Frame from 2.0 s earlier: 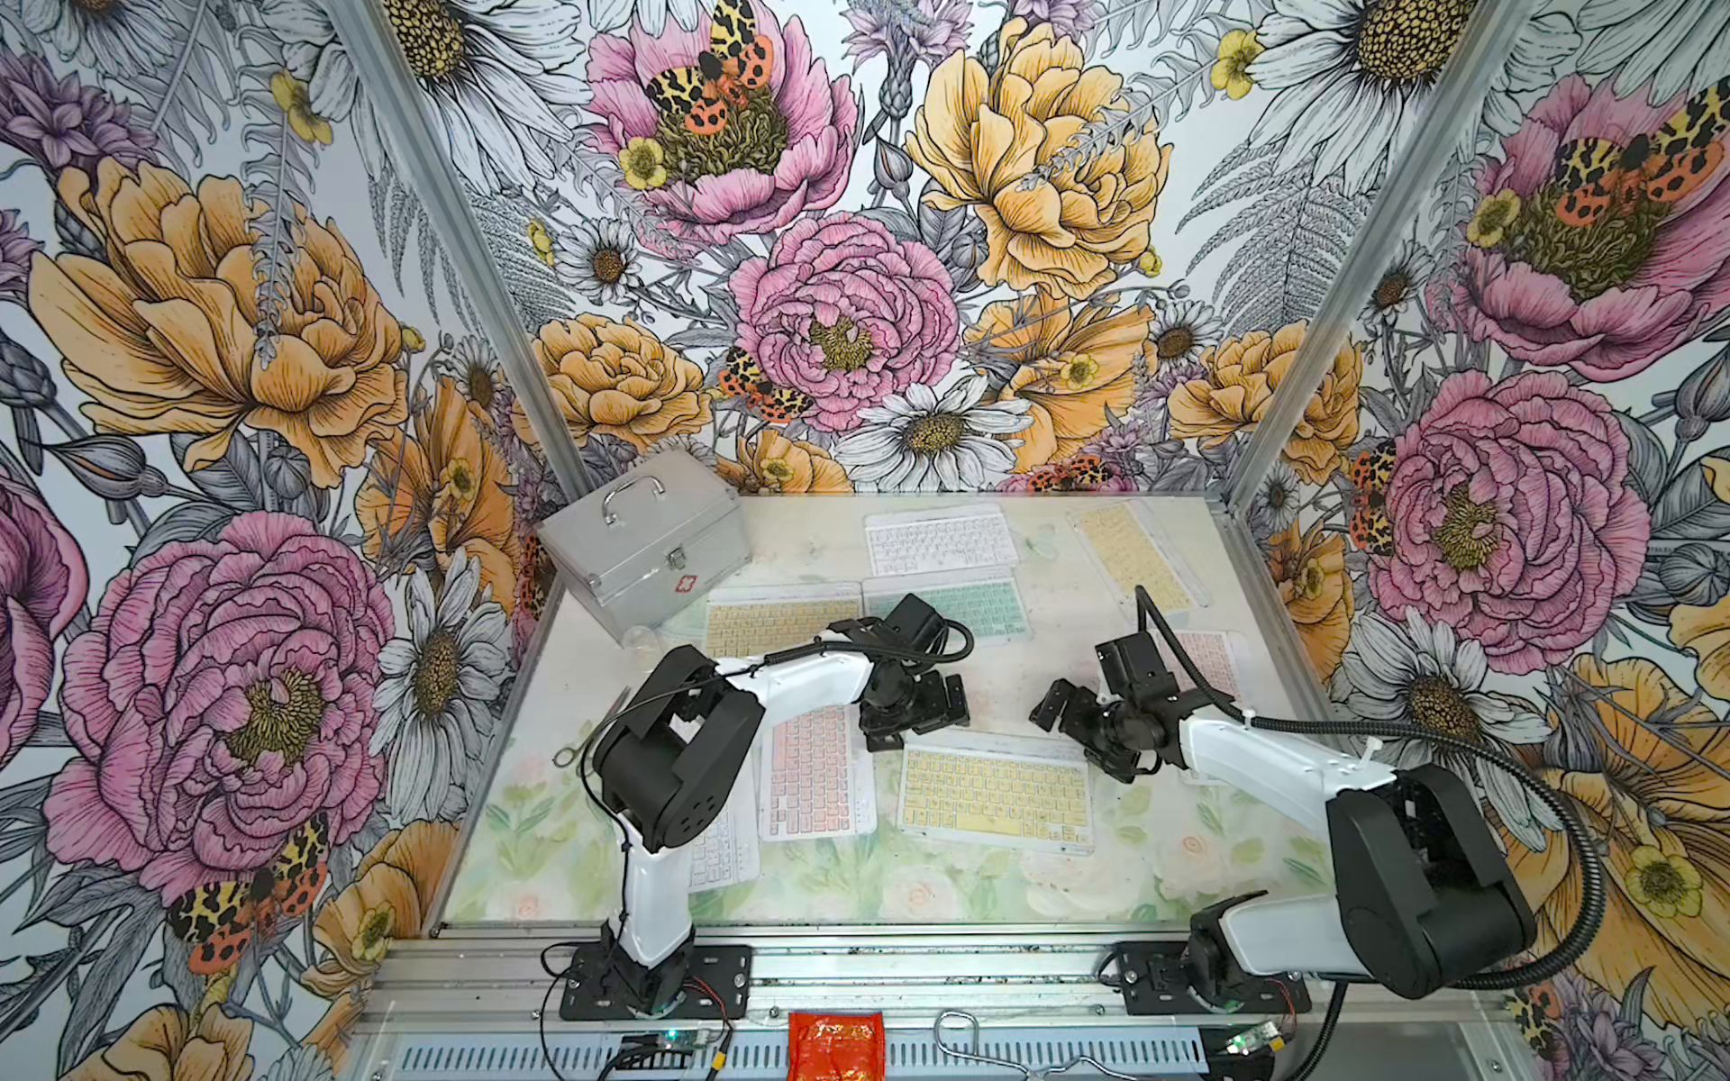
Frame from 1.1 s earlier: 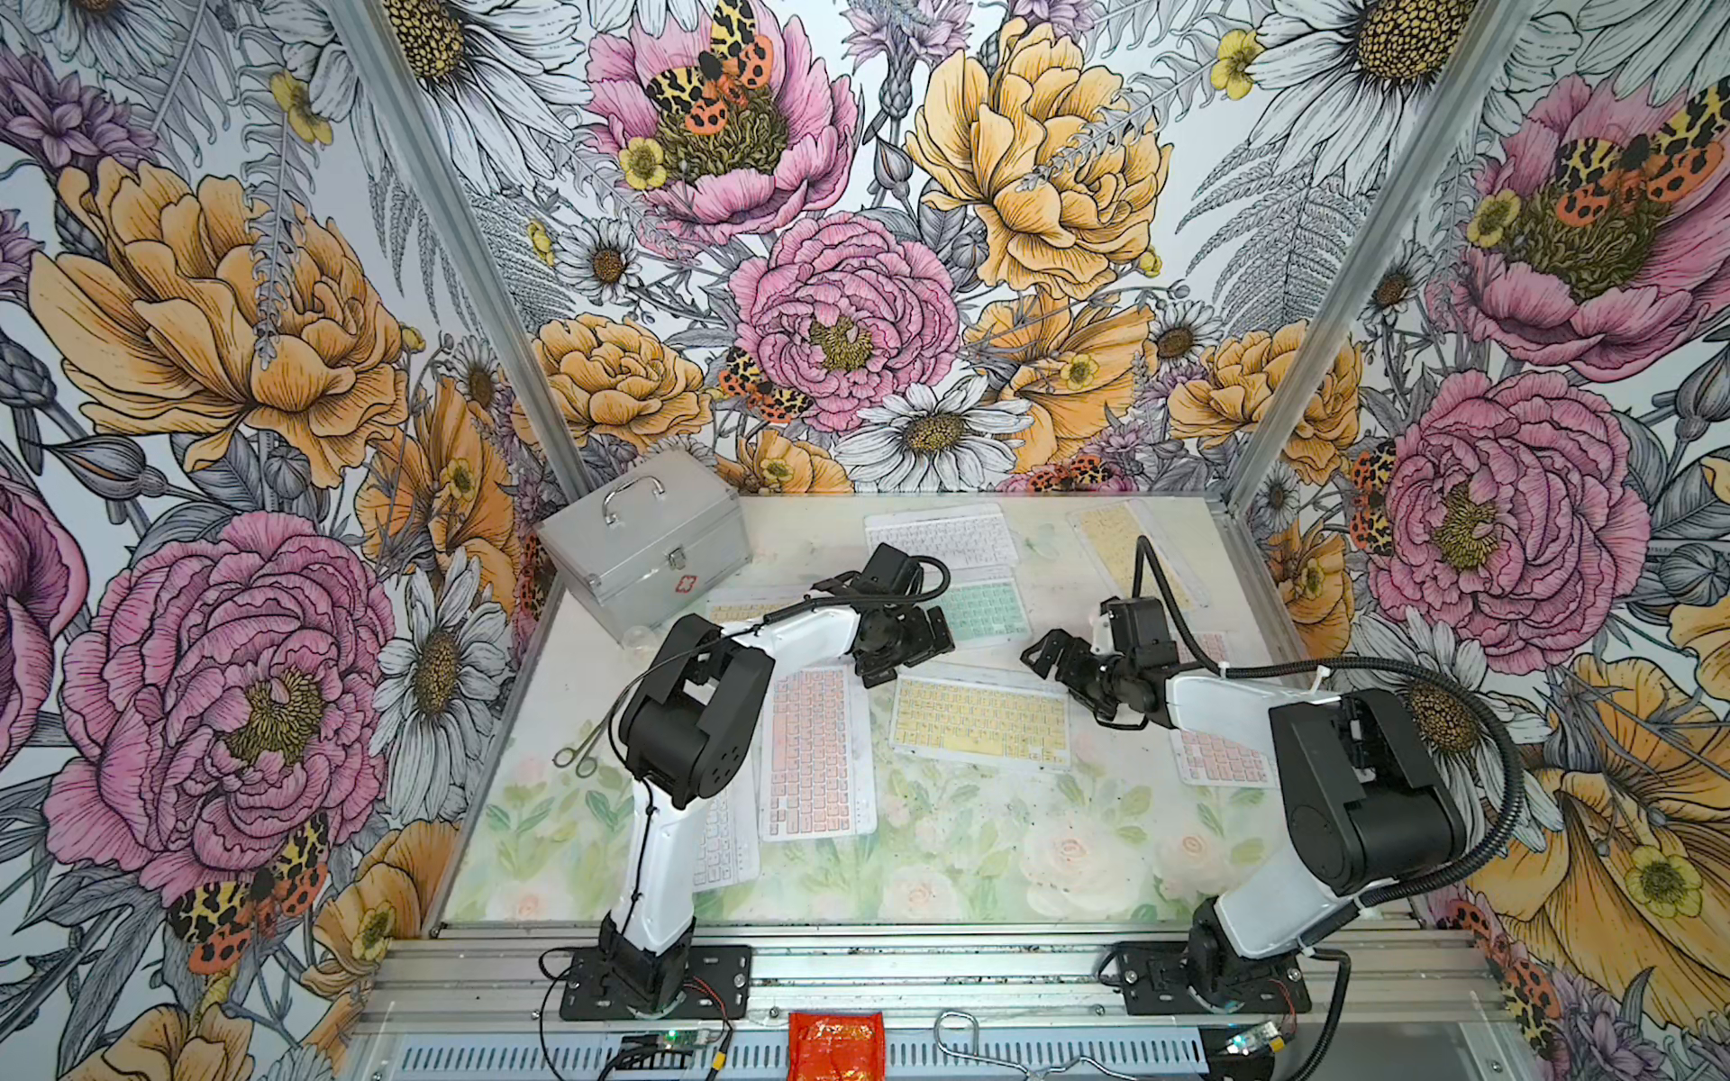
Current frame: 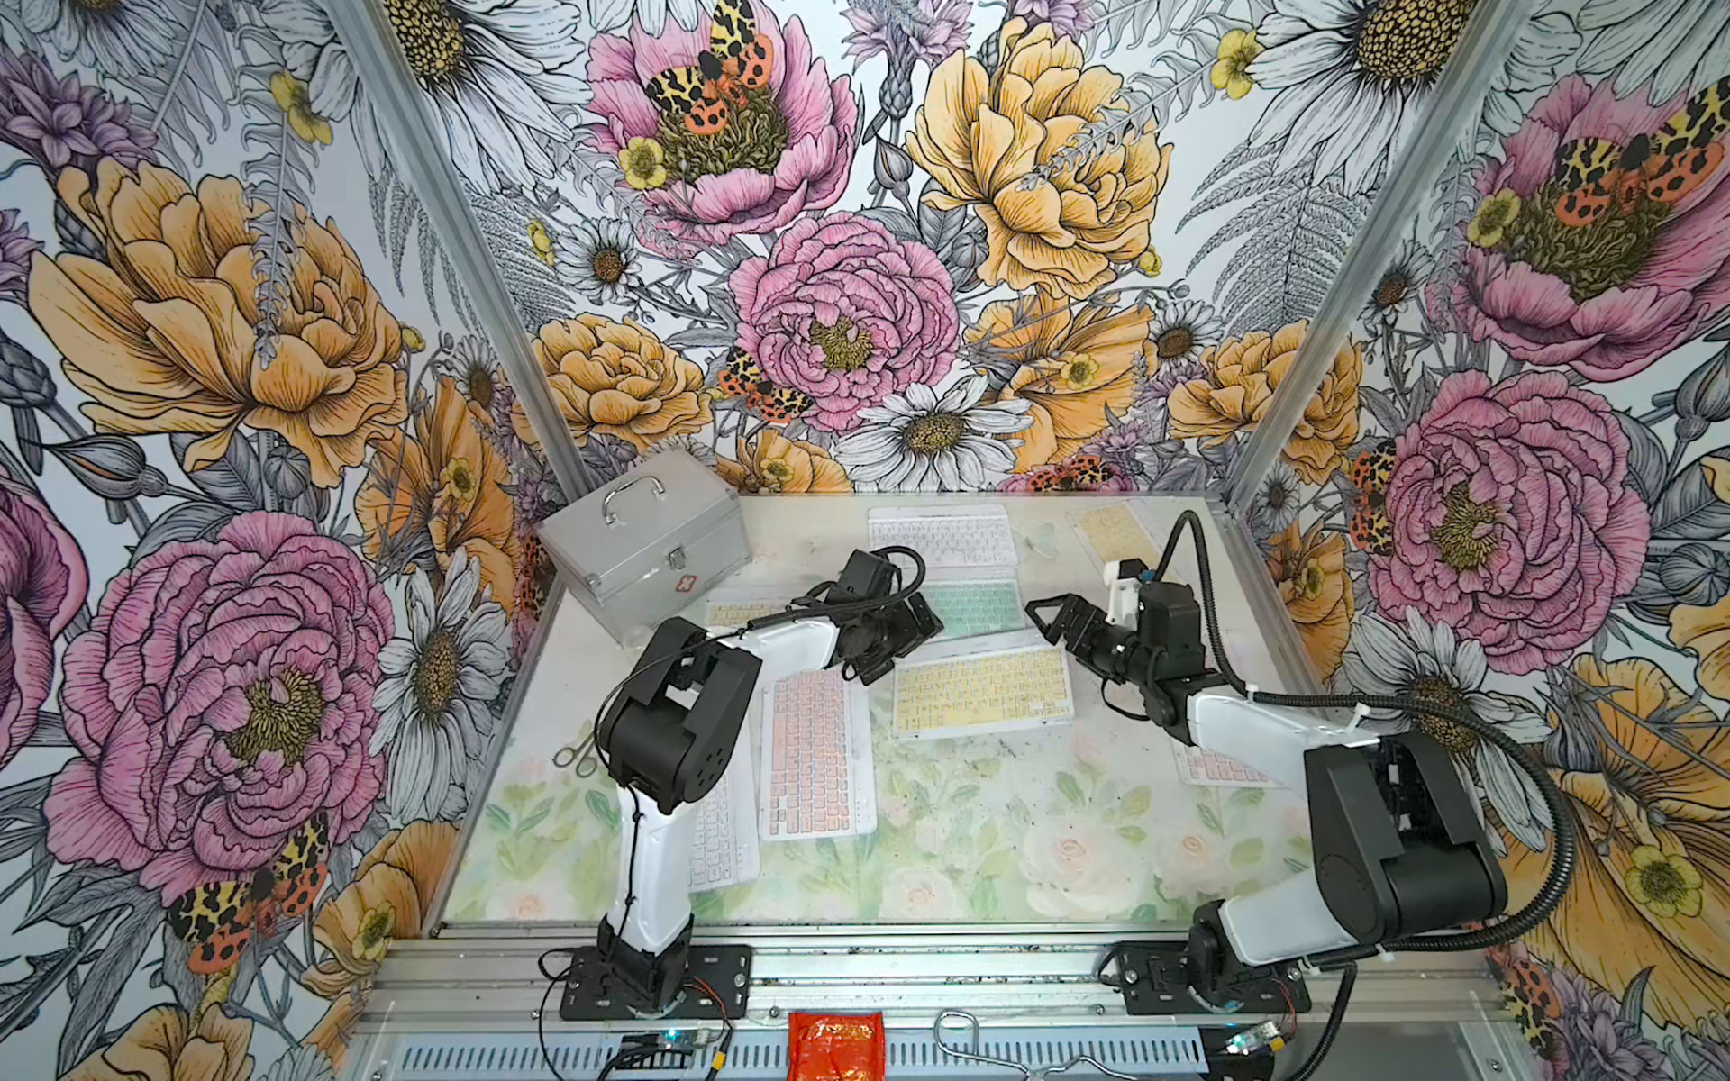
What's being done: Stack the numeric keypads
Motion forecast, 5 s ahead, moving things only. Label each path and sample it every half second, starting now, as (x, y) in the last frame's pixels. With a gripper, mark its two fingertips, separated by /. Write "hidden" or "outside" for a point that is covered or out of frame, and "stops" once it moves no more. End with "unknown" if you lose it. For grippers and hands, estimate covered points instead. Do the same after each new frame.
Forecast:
yellow keyboard: (981, 689) (995, 659) (1006, 654) (995, 673) (996, 676) (1003, 681) (1008, 680) (1007, 654) (1004, 602) (996, 568) (982, 543)
robot's left gripper: (898, 664)/(945, 629) (915, 662)/(952, 619) (927, 667)/(960, 622) (949, 680)/(983, 635) (948, 680)/(982, 636) (948, 680)/(982, 635) (941, 683)/(971, 636) (952, 647)/(972, 604) (985, 660)/(986, 607) (999, 611)/(995, 582) (975, 571)/(974, 569)
robot's right gripper: (1025, 607)/(1059, 633) (1032, 554)/(1053, 577) (1043, 538)/(1058, 569) (1024, 584)/(1043, 619) (1033, 600)/(1053, 624) (1029, 598)/(1046, 619) (1028, 599)/(1045, 620) (1032, 570)/(1048, 592) (1036, 523)/(1049, 545) (1040, 498)/(1049, 521) (1039, 504)/(1046, 525)

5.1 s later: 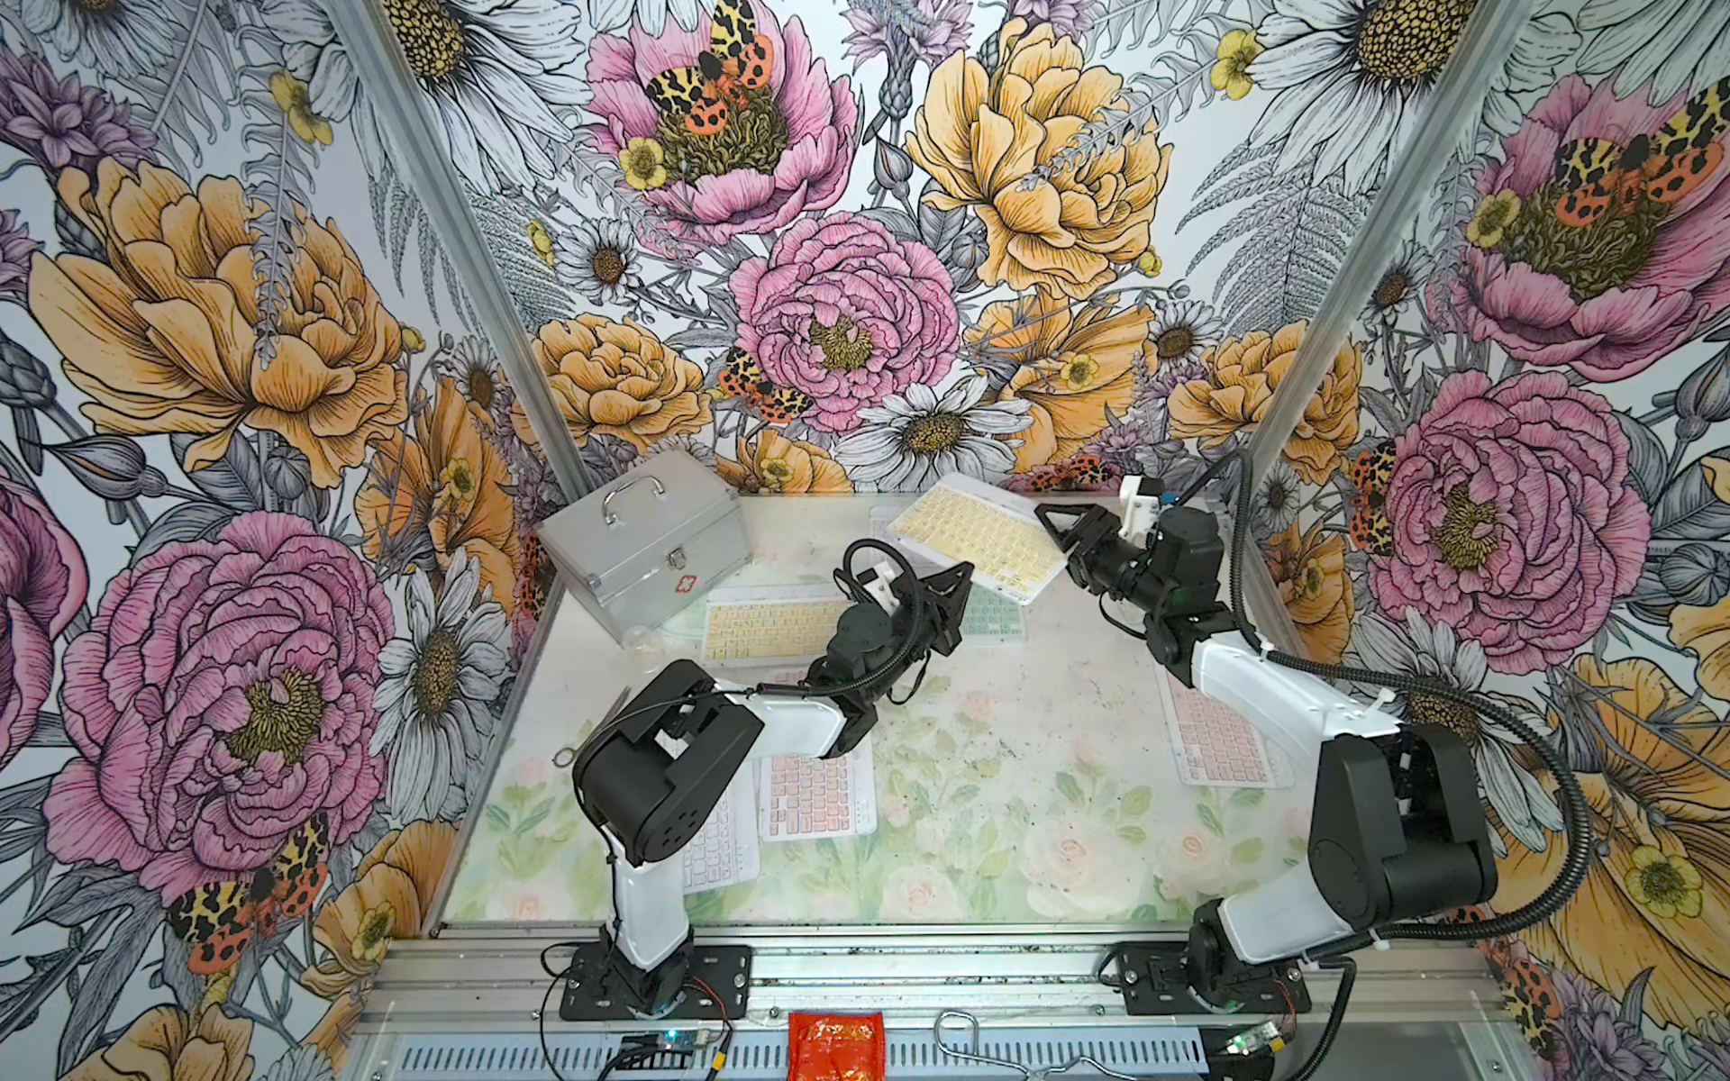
yellow keyboard: (978, 538) (964, 538) (961, 526) (958, 528) (960, 575) (942, 587) (939, 589) (941, 590) stops
robot's left gripper: (971, 568)/(971, 566) (947, 570)/(947, 568) (958, 561)/(958, 559) (957, 560)/(957, 558) (907, 633)/(926, 585) (859, 627)/(884, 580) (857, 611)/(890, 569) stops
robot's right gripper: (1037, 507)/(1046, 530) (1036, 532)/(1049, 563) (1003, 569)/(1011, 589) (1010, 577)/(1011, 580) (1020, 590)/(1021, 592) (1004, 597)/(1005, 598) (1010, 595)/(1011, 597) (1020, 590)/(1021, 592) (1022, 606)/(1022, 608) (1025, 612)/(1025, 615) (1028, 632)/(1034, 643)

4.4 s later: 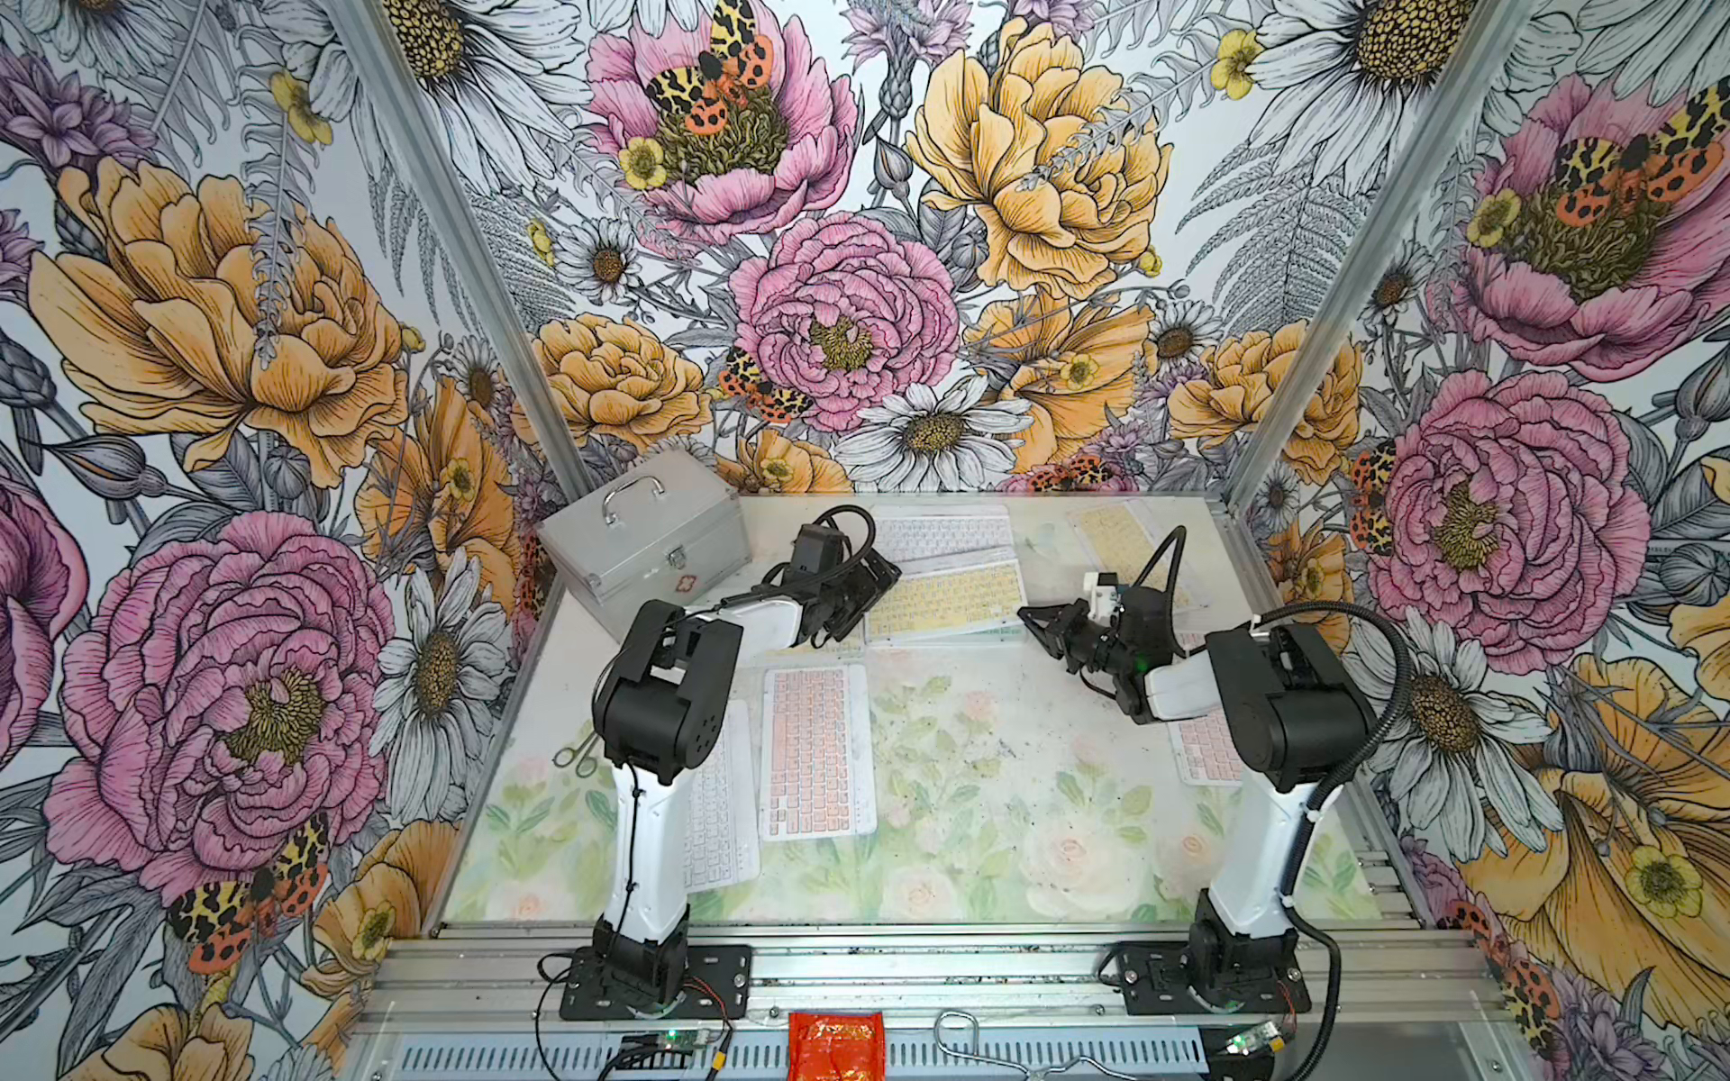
robot's left gripper: (862, 611)/(898, 571) (861, 612)/(898, 573) (862, 613)/(900, 574) (856, 620)/(897, 583) (848, 627)/(889, 589) (846, 634)/(887, 595) (845, 637)/(886, 599) (845, 639)/(885, 600) (810, 651)/(846, 607) stops
robot's right gripper: (1024, 611)/(1025, 613) (1028, 630)/(1033, 640) (1030, 625)/(1043, 644) (1009, 629)/(1062, 644) (984, 667)/(1047, 662) (969, 654)/(1031, 646) (963, 651)/(1024, 643) (946, 665)/(1007, 656) (894, 657)/(955, 645) stops

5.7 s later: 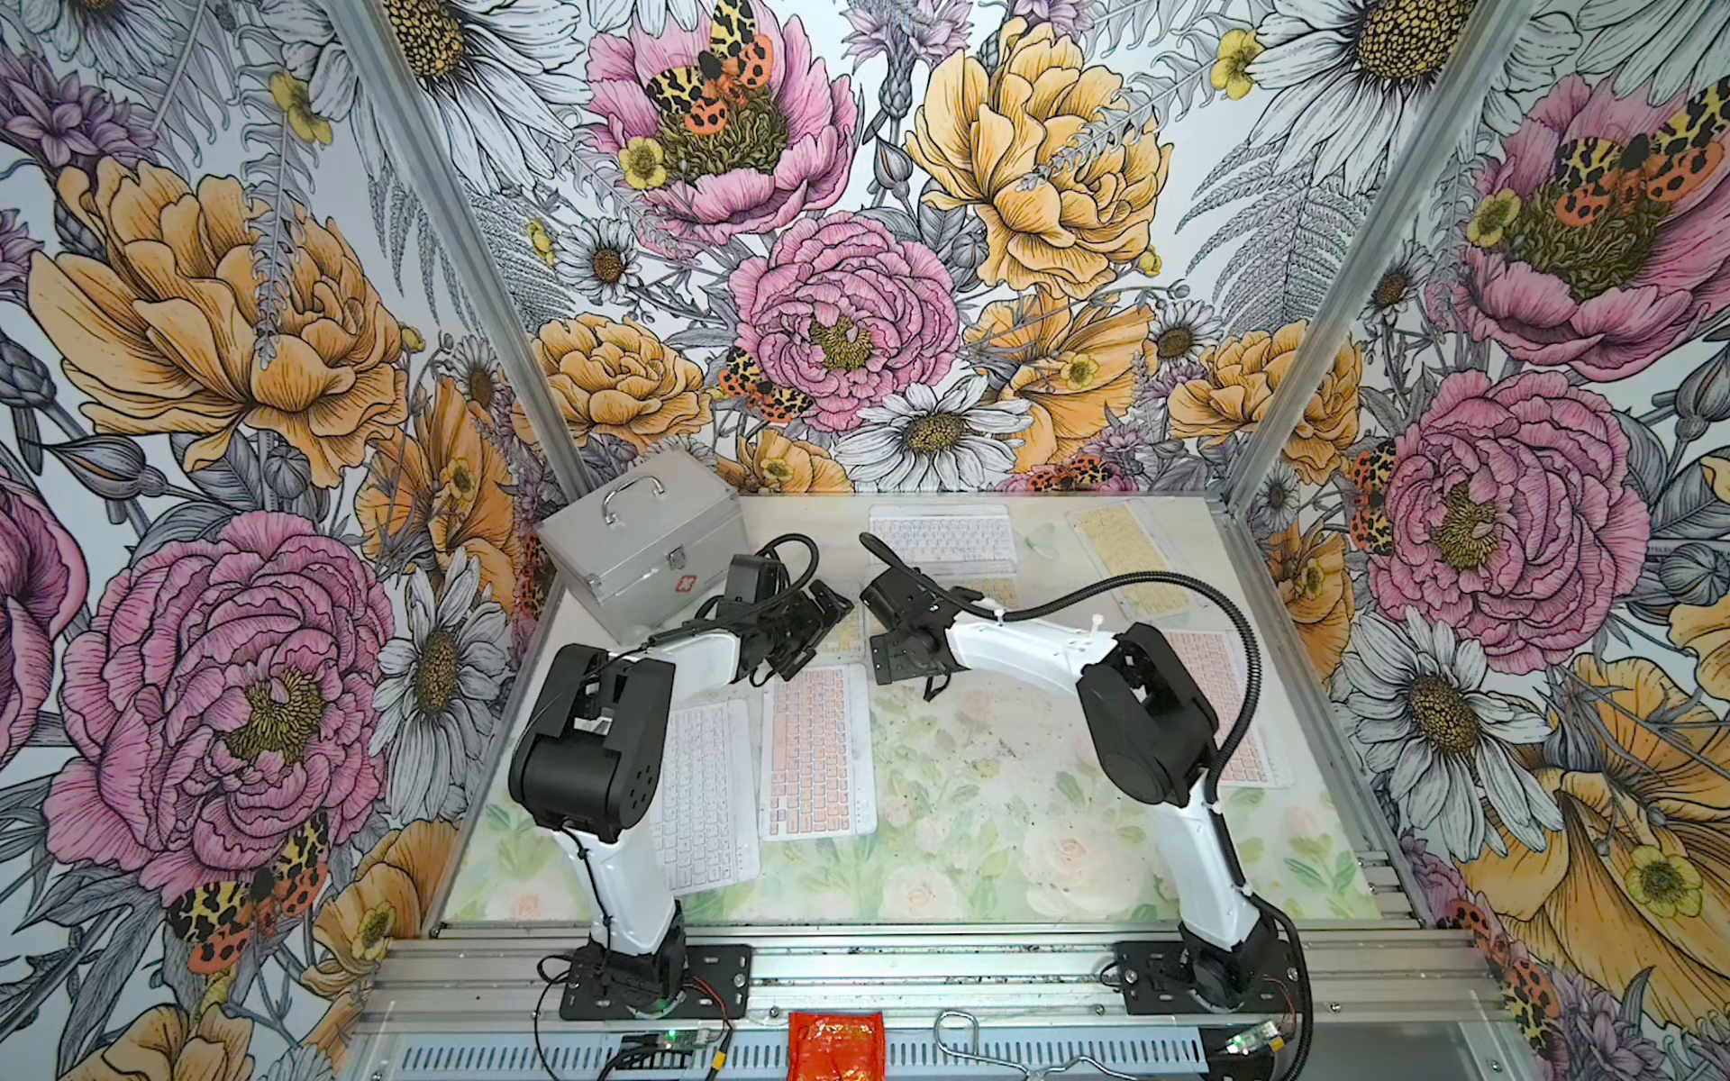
pink keyboard: (1214, 708) (1214, 708) (1212, 710) (1205, 715) (1200, 729) (1200, 730) (1162, 749) (1124, 764) (1110, 768) (1106, 769) (1087, 770)
robot's left gripper: (816, 649)/(852, 606) (955, 613)/(1007, 590) (1004, 672)/(1060, 658) (990, 671)/(1046, 655) (986, 675)/(1042, 658) (1038, 708)/(1096, 696) (1029, 714)/(1084, 696) (977, 730)/(1029, 706) (991, 766)/(1048, 748) (1004, 757)/(1061, 739) (994, 774)/(1050, 754)
robot's right gripper: (893, 660)/(955, 649) (1169, 609)/(1230, 649) (1215, 638)/(1266, 685) (1158, 621)/(1210, 660) (1198, 619)/(1252, 666) (1232, 647)/(1281, 697) (1195, 656)/(1246, 703) (1123, 666)/(1177, 706) (1141, 665)/(1193, 709) (1166, 690)/(1214, 743) (1112, 715)/(1156, 772)

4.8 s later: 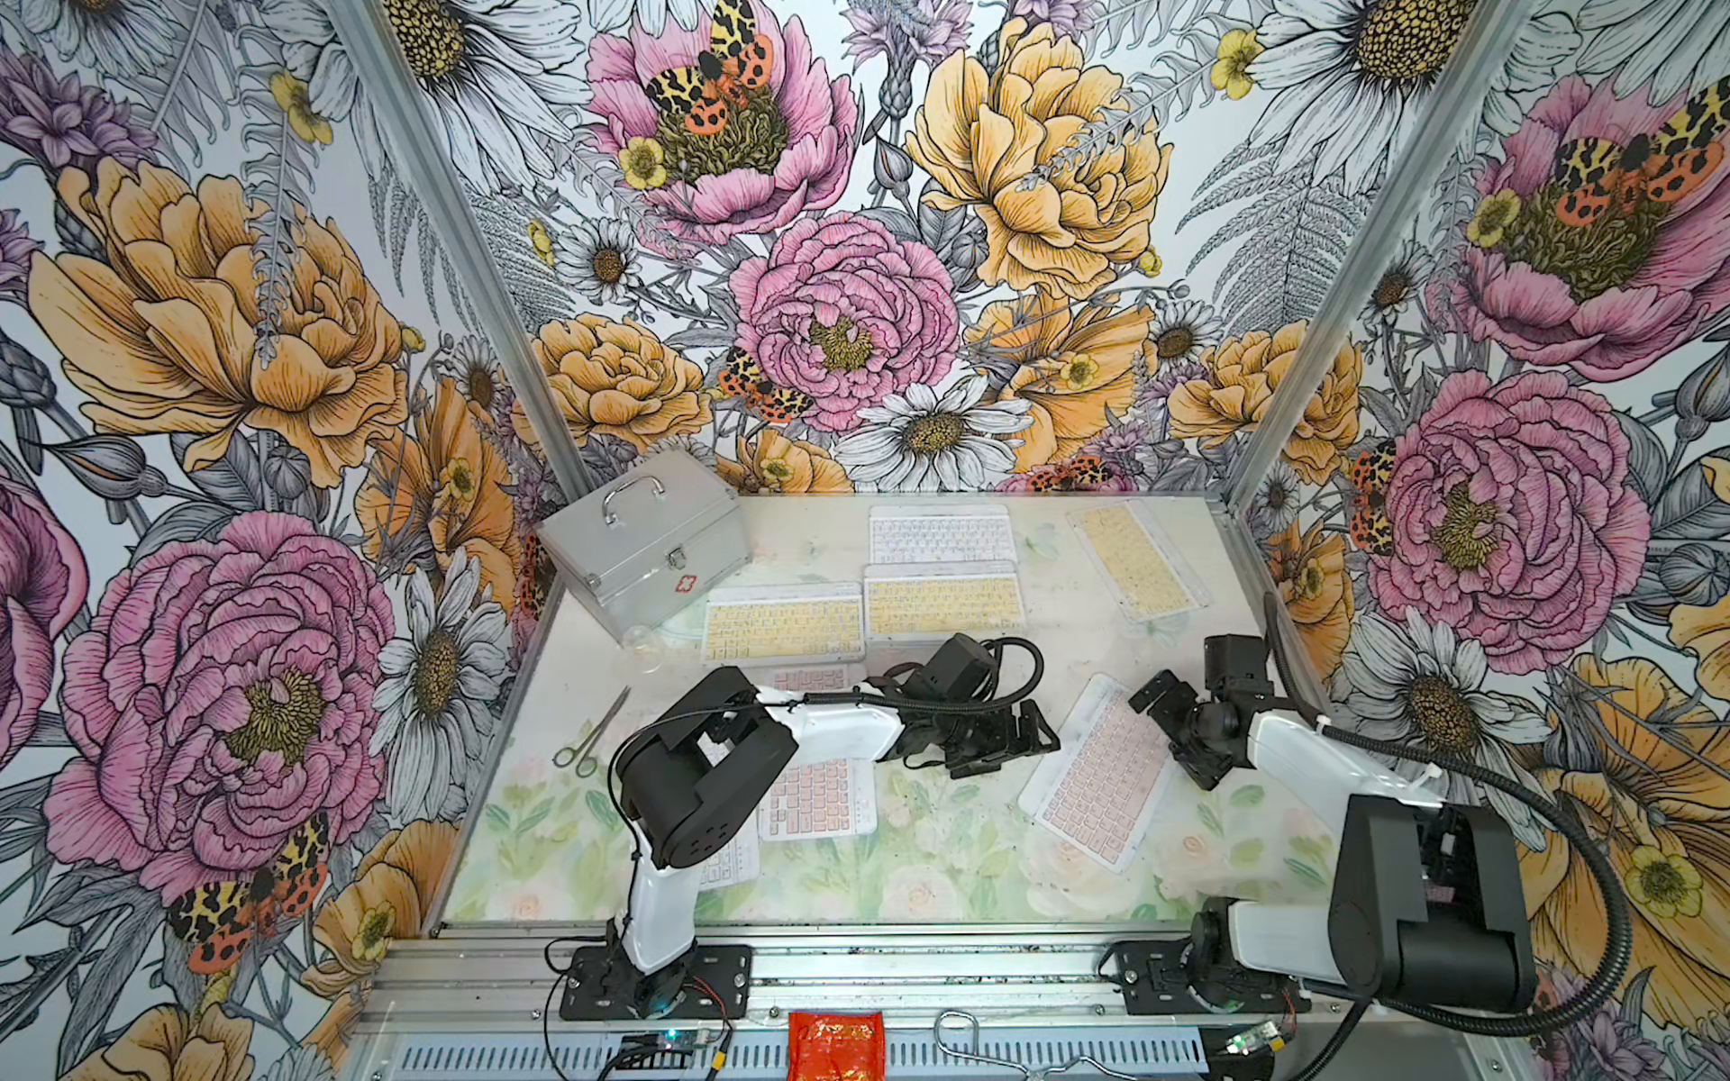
pink keyboard: (1103, 770) (1056, 770) (1034, 767) (1035, 752) (1046, 737) (1052, 731) (1061, 723) (1043, 715) stops
robot's left gripper: (1002, 764)/(1058, 746) (989, 782)/(1044, 759) (950, 748)/(999, 718) (986, 707)/(1037, 681) (1001, 672)/(1056, 649) (927, 751)/(982, 723) (984, 752)/(1035, 722) (954, 703)/(999, 669) (943, 695)/(990, 665) stops
robot's right gripper: (1134, 704)/(1180, 759) (1073, 712)/(1115, 770) (1040, 690)/(1078, 746) (1062, 678)/(1094, 735) (1111, 686)/(1145, 744) (1099, 666)/(1145, 712) (1089, 635)/(1137, 675) (1070, 662)/(1123, 696) (1076, 646)/(1121, 685) (1069, 627)/(1109, 665) (1076, 620)/(1113, 660)

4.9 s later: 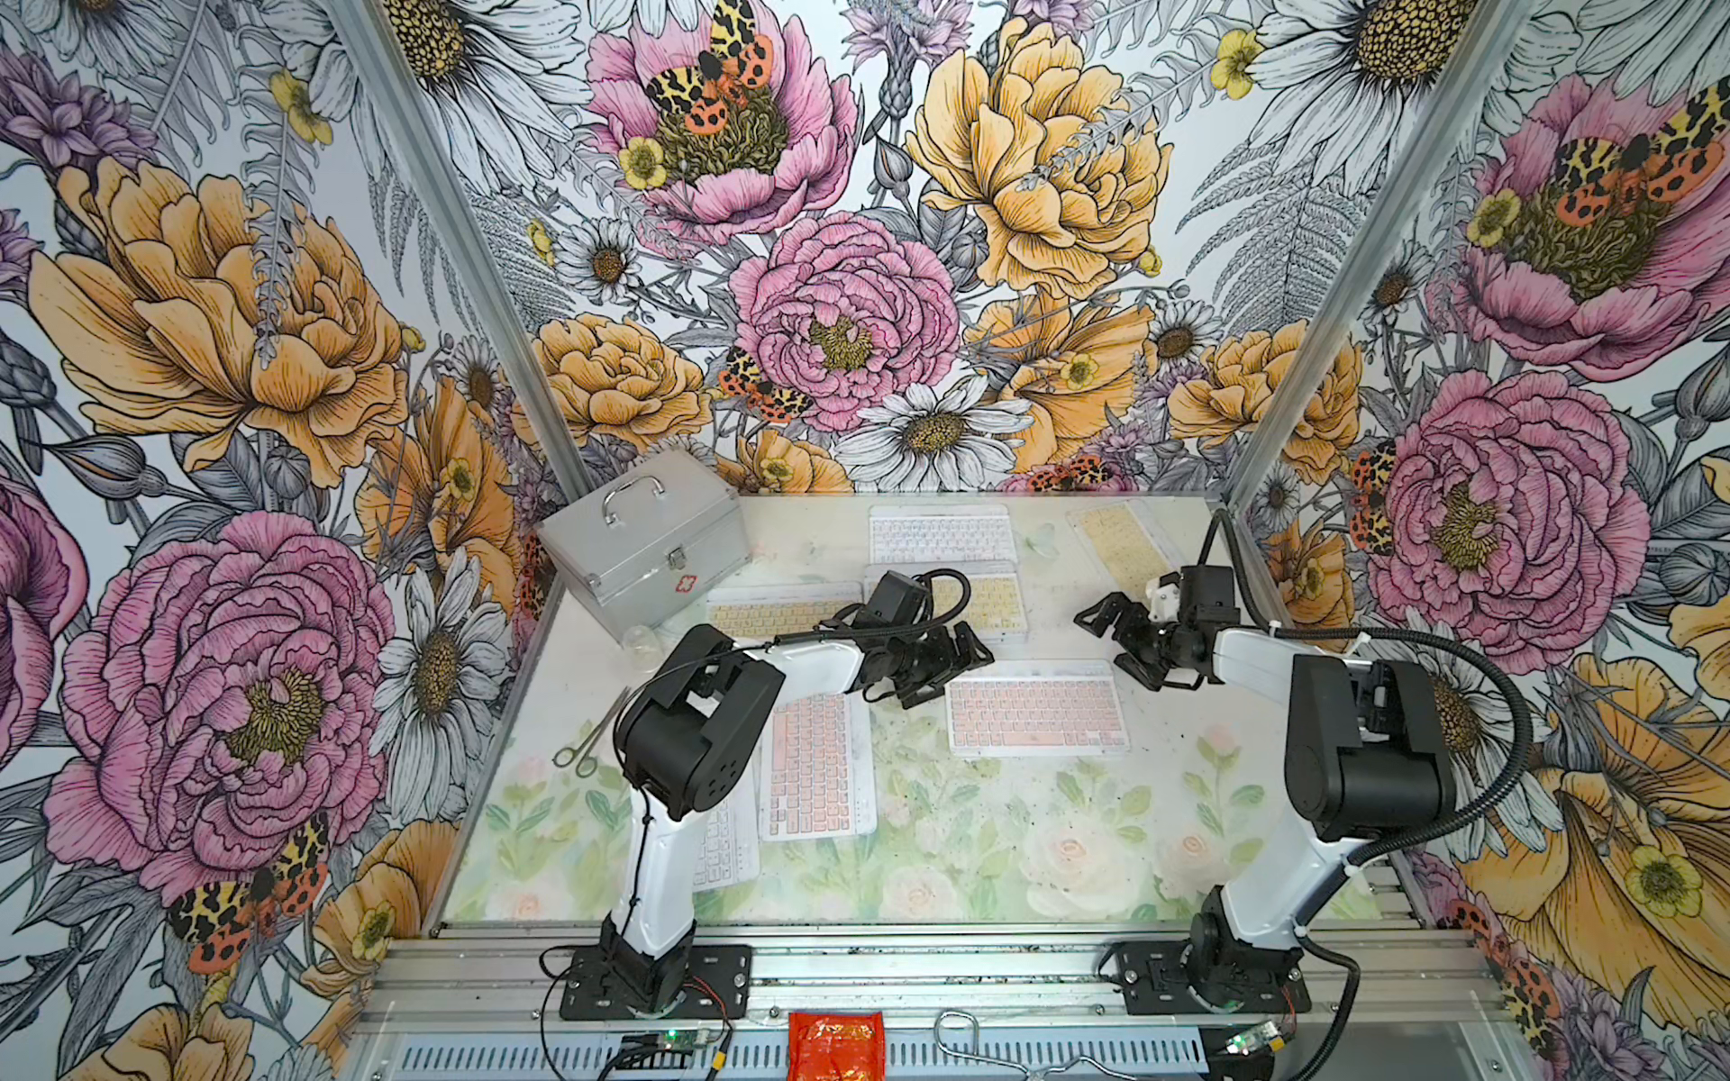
pink keyboard: (1035, 711) (1035, 711) (1034, 711) (1032, 709) (1029, 703) (1027, 697) (1026, 690) (1022, 669) (1004, 602) (961, 578) (947, 584)
robot's left gripper: (943, 689)/(990, 659) (943, 689)/(991, 659) (942, 686)/(989, 656) (939, 681)/(984, 651) (936, 678)/(981, 647) (935, 676)/(980, 645) (937, 675)/(981, 645) (932, 679)/(976, 647) (870, 615)/(914, 579) (849, 592)/(894, 558) (851, 603)/(896, 570)
robot's right gripper: (1076, 619)/(1114, 659) (1076, 625)/(1112, 665) (1074, 626)/(1109, 665) (1073, 624)/(1108, 663) (1073, 610)/(1103, 649) (1059, 628)/(1083, 659) (1081, 641)/(1093, 655) (1089, 621)/(1091, 623) (1064, 535)/(1066, 537) (1017, 518)/(1018, 520) (1002, 531)/(1003, 533)

